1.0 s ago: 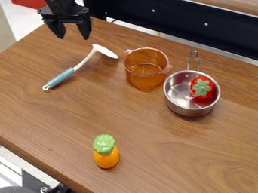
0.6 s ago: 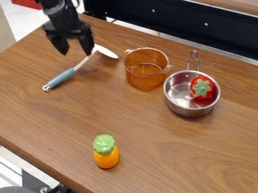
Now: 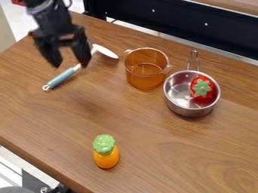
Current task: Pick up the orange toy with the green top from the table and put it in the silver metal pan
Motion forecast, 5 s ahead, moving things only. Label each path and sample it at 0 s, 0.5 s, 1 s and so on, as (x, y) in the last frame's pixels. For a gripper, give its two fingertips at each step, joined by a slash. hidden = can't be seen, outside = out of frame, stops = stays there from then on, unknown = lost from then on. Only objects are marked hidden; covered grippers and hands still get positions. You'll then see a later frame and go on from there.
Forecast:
orange toy with green top: (106, 152) (106, 152) (106, 152) (106, 152) (106, 154) (117, 127) (156, 89) (190, 87) (196, 93) (190, 94) (187, 97)
black robot gripper: (57, 68)/(85, 68) (69, 108)/(102, 112) (77, 142)/(113, 149) (84, 149)/(120, 155) (92, 154)/(117, 160) (103, 128)/(128, 131) (143, 92)/(168, 92) (177, 90)/(203, 90) (184, 97)/(210, 96) (179, 98)/(204, 98) (175, 98)/(207, 97)

